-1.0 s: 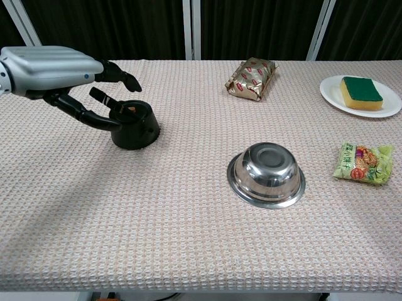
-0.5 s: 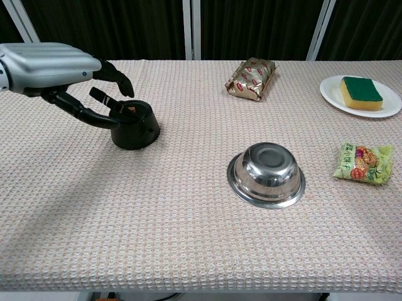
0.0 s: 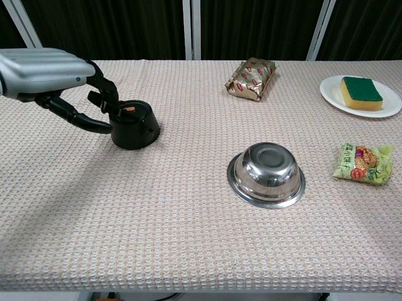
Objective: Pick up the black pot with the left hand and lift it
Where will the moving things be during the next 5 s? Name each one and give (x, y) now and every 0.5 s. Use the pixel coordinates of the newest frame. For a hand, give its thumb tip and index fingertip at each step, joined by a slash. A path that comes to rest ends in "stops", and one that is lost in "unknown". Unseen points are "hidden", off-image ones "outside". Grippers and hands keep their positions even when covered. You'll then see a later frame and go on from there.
black teapot with handle: (132, 122) (132, 122) (131, 122) (124, 124) (114, 128) (108, 131) (96, 132) (87, 109) (83, 93) (76, 90) (75, 81)
left robot hand: (111, 129)/(117, 114) (115, 132)/(116, 118) (113, 137)/(105, 124) (110, 140)/(99, 128) (112, 139)/(95, 120) (117, 130)/(93, 111) (122, 115)/(93, 98) (117, 80)/(86, 68) (112, 41)/(79, 46) (110, 63)/(80, 49) (110, 62)/(80, 42)

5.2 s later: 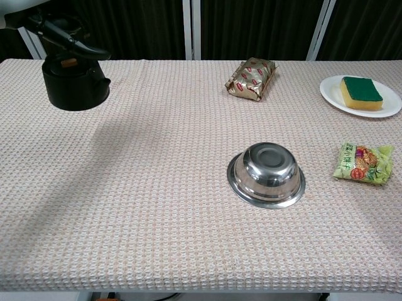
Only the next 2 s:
black teapot with handle: (75, 76) (75, 77) (69, 68) (66, 59) (68, 57)
left robot hand: (109, 56)/(79, 37) (110, 41)/(78, 35) (100, 49)/(75, 33) (97, 47)/(75, 29) (97, 45)/(75, 28)

